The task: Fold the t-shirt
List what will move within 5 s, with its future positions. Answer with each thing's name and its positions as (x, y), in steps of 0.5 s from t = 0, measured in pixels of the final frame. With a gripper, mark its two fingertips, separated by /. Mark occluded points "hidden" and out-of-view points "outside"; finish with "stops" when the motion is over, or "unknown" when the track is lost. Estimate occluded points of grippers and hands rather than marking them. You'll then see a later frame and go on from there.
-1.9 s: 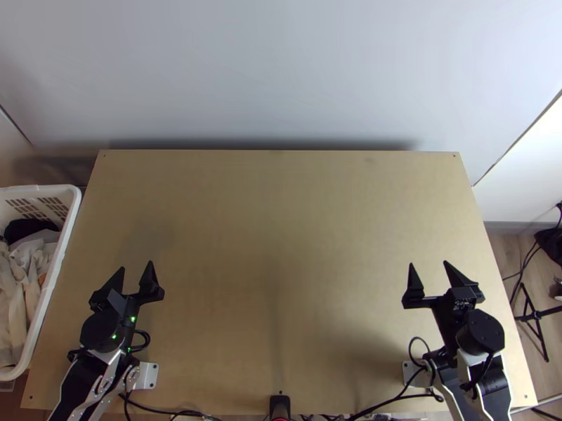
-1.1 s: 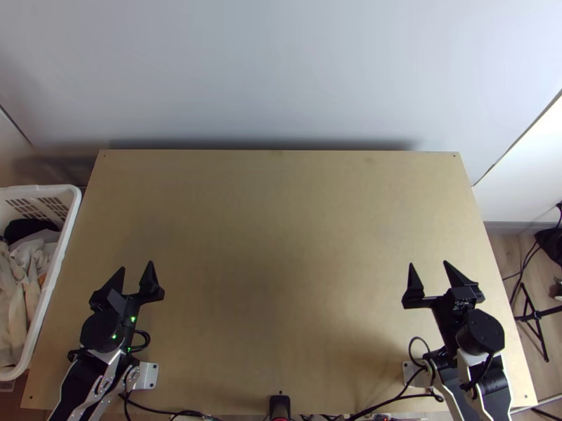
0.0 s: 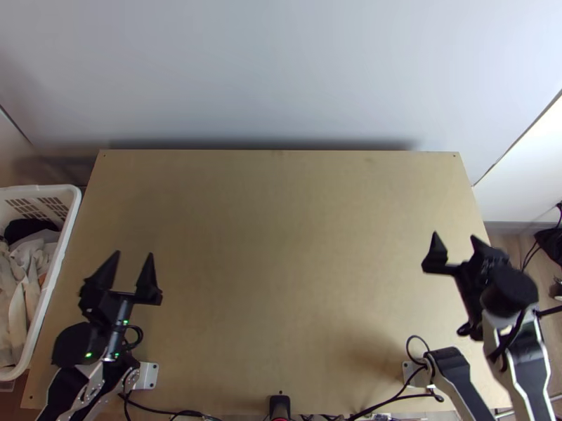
cream t-shirt: (15, 296) (15, 296) (15, 296) (15, 296) (15, 296) (15, 296) (15, 296) (14, 292) (16, 262) (17, 244) (87, 230)
robot's left gripper: (120, 249)/(155, 253) (78, 227)/(118, 221) (35, 208)/(64, 186) (5, 224)/(27, 197) outside/(19, 239) (7, 292)/(28, 269) (12, 294)/(27, 278) (10, 280)/(10, 280) outside outside outside
robot's right gripper: (431, 231)/(471, 234) (432, 209)/(473, 215) (435, 211)/(475, 220) (437, 210)/(478, 220) (435, 218)/(476, 227) (435, 220)/(476, 229) (435, 220)/(476, 229) (437, 220)/(478, 230) (438, 221)/(479, 230) (440, 223)/(481, 233) (442, 224)/(483, 234)

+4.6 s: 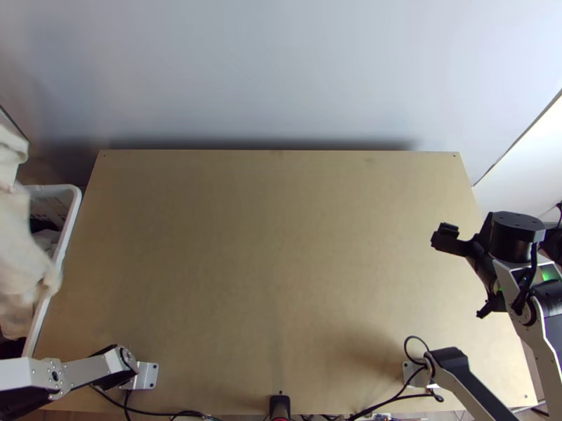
cream t-shirt: (18, 241) (105, 227) (192, 213) (274, 225) (298, 264) (305, 272) stops
robot's left gripper: outside outside (216, 63)/(216, 63) (358, 154)/(358, 154) (388, 191)/(411, 206) (289, 161)/(329, 179) (155, 169)/(193, 171) (88, 224)/(124, 215) (77, 250)/(112, 237) stops
robot's right gripper: (441, 223)/(482, 233) (443, 224)/(484, 235) (451, 226)/(492, 238) (458, 231)/(500, 245) (463, 233)/(504, 249) (454, 214)/(495, 227) (377, 213)/(416, 209) (295, 215)/(329, 203) (255, 233)/(282, 221) (244, 235)/(269, 225) (249, 230)/(260, 226)

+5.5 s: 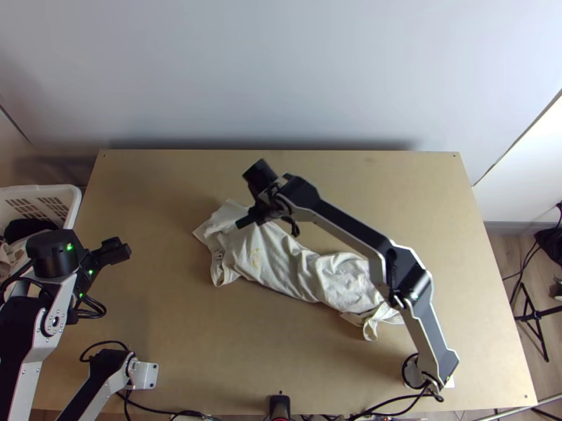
cream t-shirt: (305, 269) (320, 253) (330, 214) (309, 203) (288, 191) (270, 183) (270, 184) (270, 185) (272, 185) (273, 184) (274, 175)
robot's left gripper: (84, 251)/(118, 239) (97, 246)/(130, 236) (111, 241)/(144, 233) (117, 237)/(150, 231) (135, 243)/(167, 240) (176, 234)/(206, 235) (209, 231)/(239, 236) (227, 243)/(257, 254) (241, 237)/(268, 249) (254, 234)/(261, 237) (227, 210)/(227, 210)
robot's right gripper: (257, 214)/(257, 214) (291, 160)/(291, 160) (328, 101)/(328, 101) (322, 23)/(322, 23) (273, 39)/(273, 39) (265, 49)/(265, 49) (272, 50)/(272, 50) (270, 54)/(270, 54) (272, 54)/(272, 54) (278, 54)/(278, 54) (299, 47)/(299, 47)

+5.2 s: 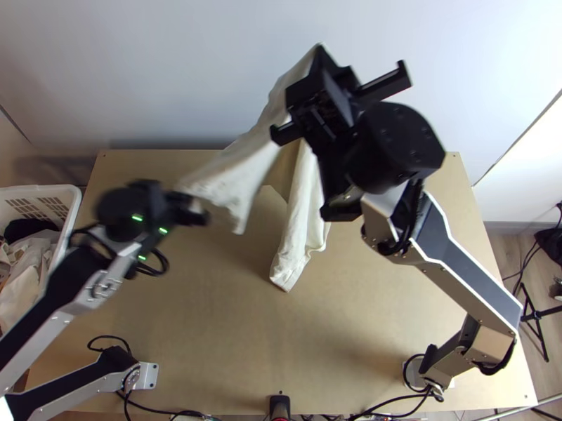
cream t-shirt: (274, 169) (242, 138) (205, 140) (206, 190) (241, 227) (243, 242) (245, 257) stops
robot's left gripper: (194, 188)/(194, 188) (76, 101)/(76, 101) outside (70, 97)/(70, 97) (152, 145)/(152, 145) (157, 194)/(157, 194) (168, 255)/(168, 255) (169, 265)/(169, 265) (162, 264)/(162, 264) stops
robot's right gripper: (321, 39)/(321, 39) (361, 18)/(361, 18) (332, 46)/(332, 46) (300, 136)/(300, 136) (318, 189)/(318, 189) (308, 263)/(308, 263) (295, 286)/(312, 272) (289, 243)/(318, 229) (274, 226)/(298, 216) (259, 233)/(280, 223) (260, 234)/(278, 225)

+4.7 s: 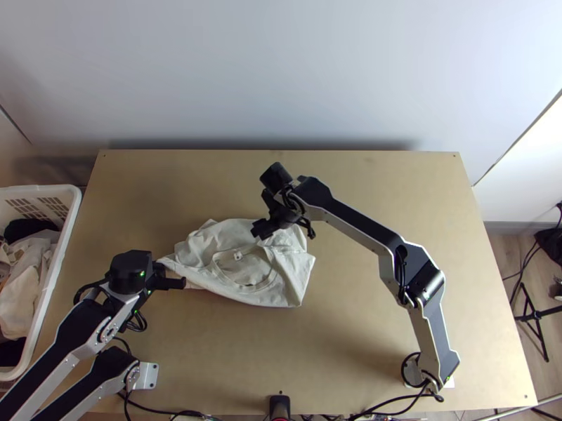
cream t-shirt: (245, 261) (245, 261) (237, 245) (229, 229) (220, 212) (191, 172) (156, 151) (133, 184) (133, 210) (173, 217) (214, 225)
robot's left gripper: (163, 262)/(163, 262) (163, 262)/(163, 262) (160, 257)/(160, 257) (127, 204)/(127, 204) (78, 133)/(78, 133) outside outside outside outside (45, 31)/(45, 31) (184, 78)/(184, 78)
robot's right gripper: (259, 234)/(277, 224) (266, 232)/(277, 226) (275, 215)/(276, 215) (300, 152)/(300, 152) (339, 116)/(339, 115) (369, 72)/(369, 72) (374, 36)/(374, 36) outside (320, 59)/(320, 59) (332, 127)/(332, 127) (370, 169)/(370, 169)

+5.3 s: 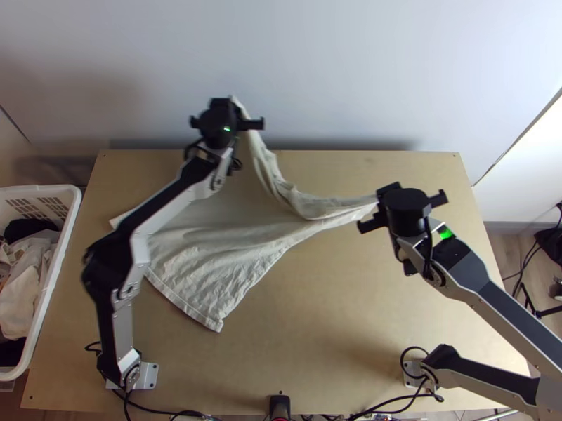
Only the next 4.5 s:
cream t-shirt: (227, 234) (242, 236) (258, 237) stops
robot's left gripper: (234, 94)/(234, 94) (287, 119)/(287, 119) (304, 138)/(315, 141) (273, 147)/(305, 155) (192, 163)/(231, 170) (180, 232)/(214, 244) (158, 244)/(192, 248) (167, 280)/(197, 286) (190, 303)/(216, 317) (201, 310)/(225, 327)
robot's right gripper: (391, 187)/(391, 186) (422, 203)/(422, 203) (440, 219)/(440, 219) (434, 224)/(457, 227) (431, 217)/(472, 222) (438, 208)/(483, 211) (426, 219)/(470, 217) (417, 235)/(458, 237) (423, 242)/(464, 247) (431, 241)/(471, 247)

